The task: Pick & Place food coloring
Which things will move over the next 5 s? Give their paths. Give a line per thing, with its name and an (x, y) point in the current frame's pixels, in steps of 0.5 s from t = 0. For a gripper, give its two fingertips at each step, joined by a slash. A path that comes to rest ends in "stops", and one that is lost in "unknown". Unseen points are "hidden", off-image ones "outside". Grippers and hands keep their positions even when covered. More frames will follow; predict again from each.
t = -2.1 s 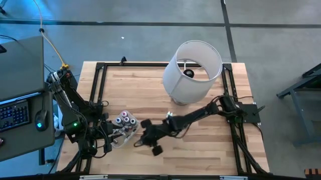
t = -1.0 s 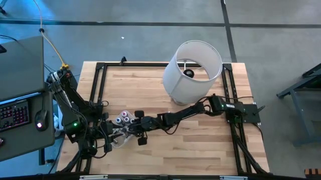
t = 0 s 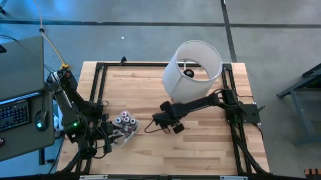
robot's right gripper: (172, 121)/(169, 117) (174, 120)/(172, 116) (174, 121)/(173, 118) (177, 124)/(176, 120) (183, 123)/(180, 119) (184, 122)/(180, 117) (188, 118)/(183, 114) (187, 119)/(185, 117) (174, 130)/(173, 127) (129, 134)/(128, 131) (129, 133)/(129, 130)

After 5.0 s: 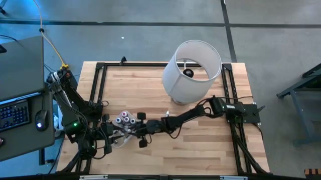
robot's left gripper: (124, 129)/(124, 136) (124, 130)/(124, 136) (126, 131)/(127, 138) (145, 119)/(148, 124) (165, 117)/(168, 121) (168, 113)/(171, 116) (166, 113)/(169, 116) (166, 115)/(169, 118) (164, 117)/(166, 121) (163, 118)/(165, 121) (154, 119)/(155, 121)
robot's right gripper: (129, 133)/(129, 130) (130, 132)/(130, 127) (158, 126)/(158, 120) (182, 133)/(182, 127) (191, 136)/(190, 131) stops

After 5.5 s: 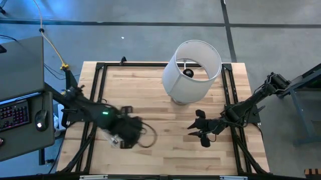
robot's left gripper: (135, 126)/(135, 129) (115, 126)/(117, 128) (121, 135)/(122, 139) (122, 141)/(122, 147) (116, 112)/(117, 118) (115, 107)/(116, 113) (121, 110)/(121, 116) (128, 101)/(128, 107) stops
robot's right gripper: (188, 135)/(187, 130) (187, 132)/(187, 127) (186, 132)/(186, 127) (186, 131)/(185, 126) (190, 129)/(189, 123) (193, 128)/(191, 123) (201, 120)/(199, 115) (207, 117)/(206, 111) (208, 120)/(206, 115) (203, 117)/(202, 112) (204, 118)/(202, 113)

